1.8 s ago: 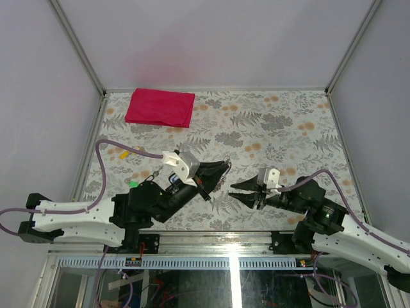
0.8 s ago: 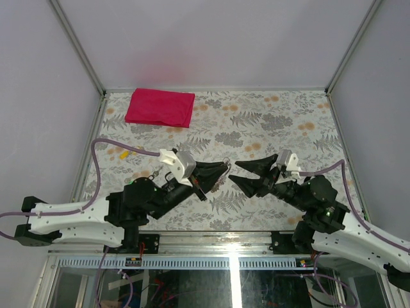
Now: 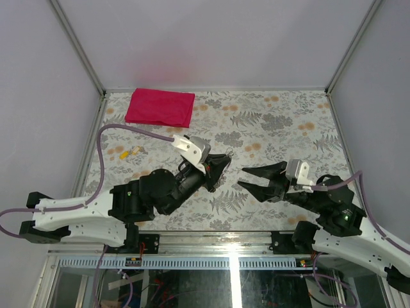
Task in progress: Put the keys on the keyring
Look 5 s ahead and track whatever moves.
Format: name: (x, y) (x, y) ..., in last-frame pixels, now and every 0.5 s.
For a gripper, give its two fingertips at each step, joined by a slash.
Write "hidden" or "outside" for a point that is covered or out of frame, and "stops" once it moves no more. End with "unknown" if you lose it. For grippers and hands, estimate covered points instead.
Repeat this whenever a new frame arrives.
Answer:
large metal keyring with clips: (225, 165) (227, 164) (229, 163) (231, 163) hidden (238, 159) (245, 155) (244, 160) stops
robot's left gripper: (228, 156)/(229, 157) (227, 153)/(228, 154) (229, 153)/(230, 153) (230, 153)/(232, 153) (219, 148)/(236, 157) (193, 153)/(210, 165) (211, 167)/(226, 184) (220, 174)/(229, 191) (227, 173)/(236, 188) (230, 174)/(236, 184) (233, 177)/(235, 180)
robot's right gripper: (237, 181)/(241, 169) (218, 183)/(220, 172) (212, 181)/(214, 172) (211, 176)/(211, 176) (214, 175)/(214, 175) (226, 157)/(226, 157) (231, 152)/(231, 152) (229, 161)/(229, 161) (228, 163)/(228, 163) stops

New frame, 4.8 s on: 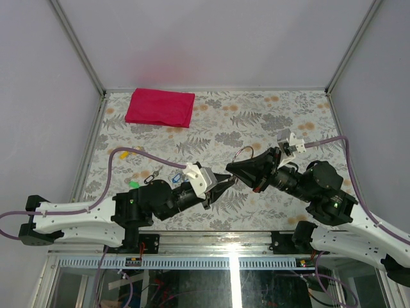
large metal keyring with clips: (242, 162) (243, 162) (244, 164) (236, 176) (233, 182) (234, 184) (236, 189) (233, 184) (234, 187) (233, 186) (231, 179)
robot's left gripper: (233, 177)/(235, 181) (232, 177)/(234, 180) (230, 177)/(232, 180) (229, 179)/(230, 182) (228, 180)/(229, 182) (231, 182)/(233, 184) (233, 184)/(234, 187) (233, 188)/(233, 189) (233, 189)/(233, 190) (232, 187)/(234, 194) (226, 177)/(232, 193)
robot's right gripper: (227, 165)/(227, 165) (228, 165)/(228, 165) (229, 167)/(229, 167) (236, 175)/(237, 170) (240, 182)/(242, 173) (234, 187)/(237, 174) (232, 191)/(232, 184) (232, 190)/(232, 190) (233, 191)/(233, 191) (233, 190)/(233, 190) (235, 184)/(235, 184)

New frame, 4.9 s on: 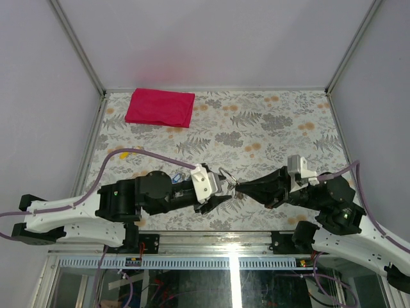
large metal keyring with clips: (231, 180) (235, 169) (233, 168) (233, 169) (233, 171) (233, 174) hidden (220, 193) (219, 193) stops
robot's left gripper: (227, 179)/(233, 195) (225, 165)/(234, 181) (232, 169)/(239, 181) (232, 166)/(237, 174) (235, 167)/(238, 172) (236, 168)/(237, 169) (229, 182)/(229, 183) (220, 198)/(221, 199) (211, 187)/(211, 187) stops
robot's right gripper: (235, 185)/(235, 185) (239, 171)/(239, 171) (236, 168)/(236, 168) (236, 169)/(236, 169) (236, 170)/(236, 170) (238, 171)/(238, 171) (247, 171)/(251, 164) (247, 179)/(253, 167) (230, 186)/(233, 173) (220, 186)/(222, 172) (215, 192)/(217, 177)

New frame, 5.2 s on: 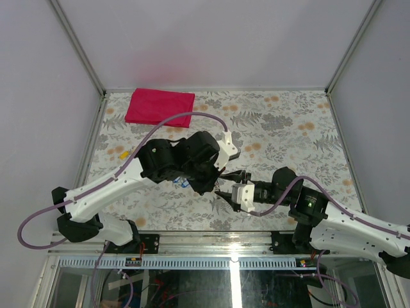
large metal keyring with clips: (217, 191) (217, 190) (219, 188) (226, 181) (226, 177) (227, 175) (227, 171) (227, 171) (226, 174) (225, 179) (227, 176)
robot's left gripper: (212, 188)/(212, 188) (212, 187)/(212, 188) (213, 187)/(214, 187) (213, 185)/(215, 187) (203, 169)/(210, 178) (207, 164)/(215, 172) (213, 160)/(220, 169) (217, 162)/(222, 169) (222, 166)/(222, 166) stops
robot's right gripper: (215, 191)/(216, 176) (215, 187)/(215, 177) (213, 186)/(213, 179) (214, 183)/(214, 183) (219, 178)/(219, 178) (220, 173)/(220, 173) (221, 168)/(221, 168) (221, 167)/(221, 167) (221, 169)/(223, 165) stops

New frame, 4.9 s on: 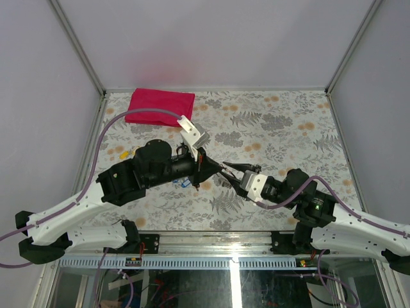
large metal keyring with clips: (227, 176) (229, 175) (231, 173) (231, 174) (234, 174) (237, 180) (236, 186) (236, 189) stops
robot's left gripper: (222, 166)/(222, 166) (222, 166)/(222, 166) (222, 166)/(224, 168) (211, 159)/(216, 164) (196, 157)/(203, 159) (175, 170)/(183, 170) (178, 174)/(187, 175) (179, 169)/(186, 170) stops
robot's right gripper: (219, 171)/(222, 163) (220, 168)/(221, 165) (221, 168)/(222, 167) (223, 169)/(224, 168) (229, 169)/(230, 167) (233, 175)/(233, 174) (231, 181)/(232, 180) (231, 183)/(231, 182) stops

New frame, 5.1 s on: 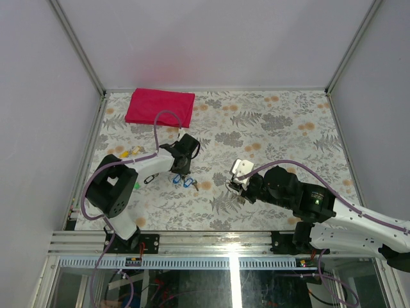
large metal keyring with clips: (234, 190) (234, 189) (233, 187) (224, 189) (211, 190) (207, 192) (204, 193) (203, 194) (205, 196) (204, 200) (203, 202)
key with blue tag: (179, 178) (179, 179) hidden (193, 168) (196, 176) (198, 182) (200, 186) (202, 188) hidden hidden hidden
robot's left gripper: (180, 170)/(182, 171) (181, 171)/(181, 171) (188, 159)/(188, 159) (194, 161)/(194, 161) (198, 171)/(198, 171) (199, 178)/(199, 179) (200, 184)/(200, 185) (201, 186)/(201, 187) (201, 190)/(201, 190) (200, 193)/(200, 193) (202, 201)/(202, 201)
robot's right gripper: (230, 184)/(230, 183) (229, 185)/(230, 183) (228, 182)/(229, 180) (219, 186)/(220, 185) (208, 188)/(208, 186) (203, 190)/(203, 188) (200, 191)/(200, 190) (199, 192)/(199, 190) (201, 195)/(201, 193) (200, 197)/(200, 196) (201, 203)/(200, 201)

